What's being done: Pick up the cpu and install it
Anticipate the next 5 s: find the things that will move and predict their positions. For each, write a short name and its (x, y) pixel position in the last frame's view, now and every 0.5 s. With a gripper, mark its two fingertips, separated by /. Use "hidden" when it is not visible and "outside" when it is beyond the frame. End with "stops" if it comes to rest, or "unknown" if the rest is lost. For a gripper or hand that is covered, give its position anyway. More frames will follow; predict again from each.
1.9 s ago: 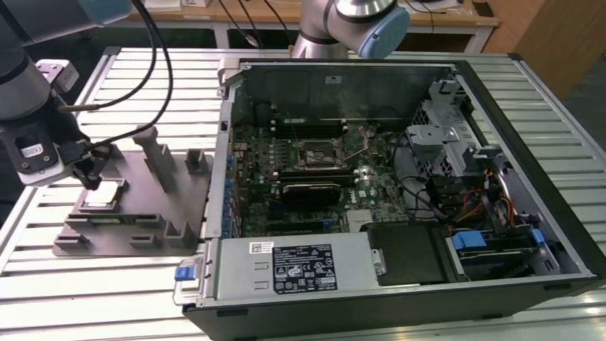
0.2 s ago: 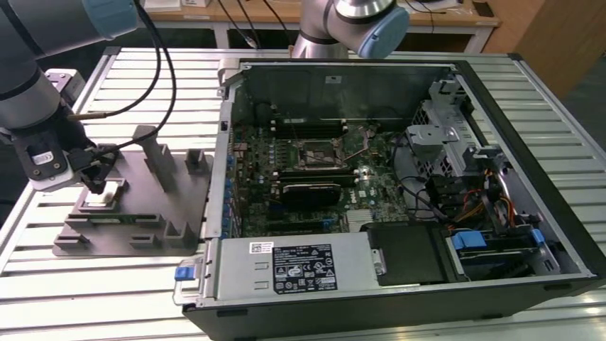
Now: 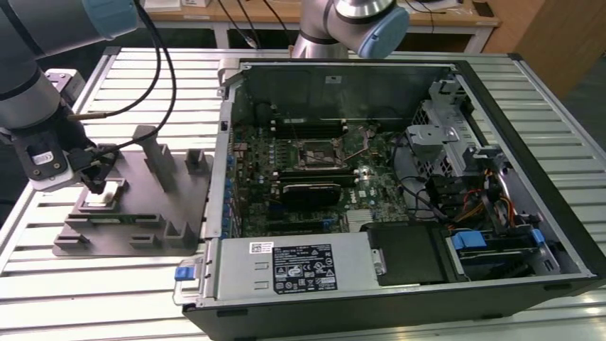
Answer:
gripper: (105, 193)/(105, 193) (110, 193)/(100, 193) (116, 193)/(94, 192) (120, 192)/(89, 191) (121, 193)/(88, 192) (122, 193)/(89, 193) stops

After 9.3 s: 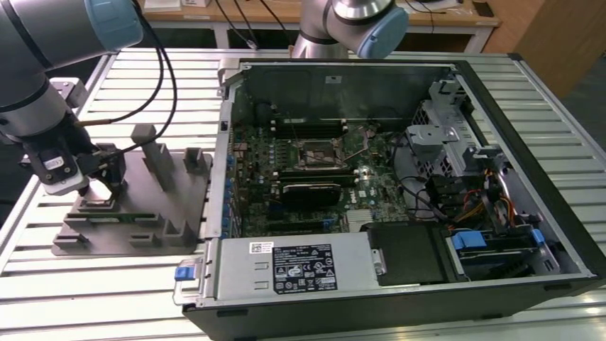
silver square CPU: (100, 190) (100, 191) (100, 191) (100, 191) (99, 191) (98, 190) (98, 189) (97, 188) (96, 187) (93, 183) (90, 179)
gripper: (120, 195)/(94, 195) (122, 194)/(91, 195) (121, 195)/(90, 195) (120, 195)/(90, 196) (121, 195)/(90, 196) (120, 196)/(91, 196) (119, 196)/(93, 196) (119, 196)/(93, 196) (115, 191)/(89, 192) (113, 188)/(86, 189) (111, 185)/(83, 185)

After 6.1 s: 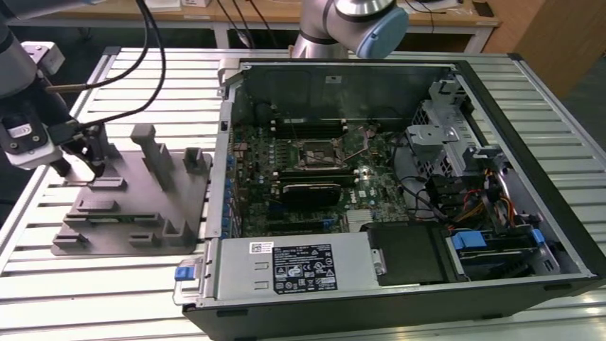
silver square CPU: (82, 170) (79, 166) (75, 161) (72, 158) (69, 154) (66, 151) (62, 146) (58, 142) (55, 139) (51, 136) (48, 132)
gripper: (104, 176)/(76, 177) (101, 172)/(72, 173) (98, 168)/(69, 169) (95, 164)/(65, 165) (92, 161)/(62, 161) (90, 158)/(59, 158) (87, 154)/(56, 154) (84, 150)/(52, 150) (81, 146)/(49, 146) (79, 143)/(46, 143) (77, 140)/(43, 140)

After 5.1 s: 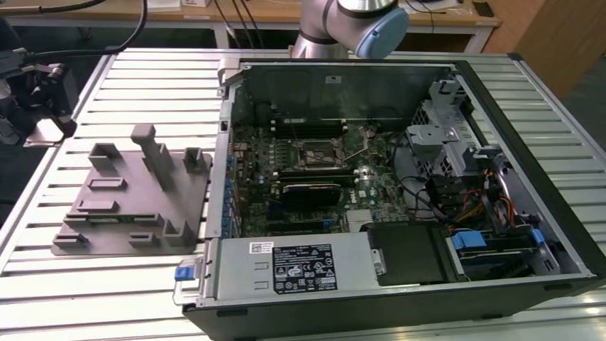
silver square CPU: (47, 132) (43, 126) (39, 121) (34, 117) (28, 111) (24, 106) (20, 101) (16, 97) (17, 95) stops
gripper: (76, 139)/(43, 139) (73, 134)/(39, 134) (70, 130)/(35, 130) (66, 126)/(31, 126) (63, 121)/(27, 121) (59, 116)/(23, 116) (55, 112)/(19, 111) (52, 107)/(14, 107) (50, 104)/(12, 104) (50, 104)/(12, 104) (55, 104)/(17, 104)

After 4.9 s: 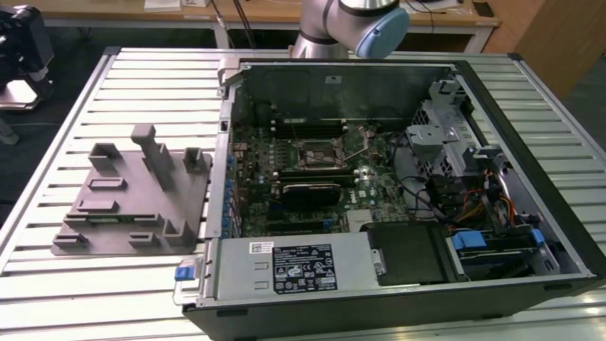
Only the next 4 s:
silver square CPU: (18, 93) (27, 93) (38, 93) (50, 93) (62, 93) (77, 92) (90, 92) (103, 92) (115, 91)
gripper: (54, 104)/(16, 104) (62, 104)/(24, 104) (72, 104)/(35, 103) (84, 104)/(46, 103) (96, 104)/(59, 103) (108, 104)/(71, 103) (120, 103)/(84, 103) (133, 103)/(96, 103) (145, 103)/(109, 103)

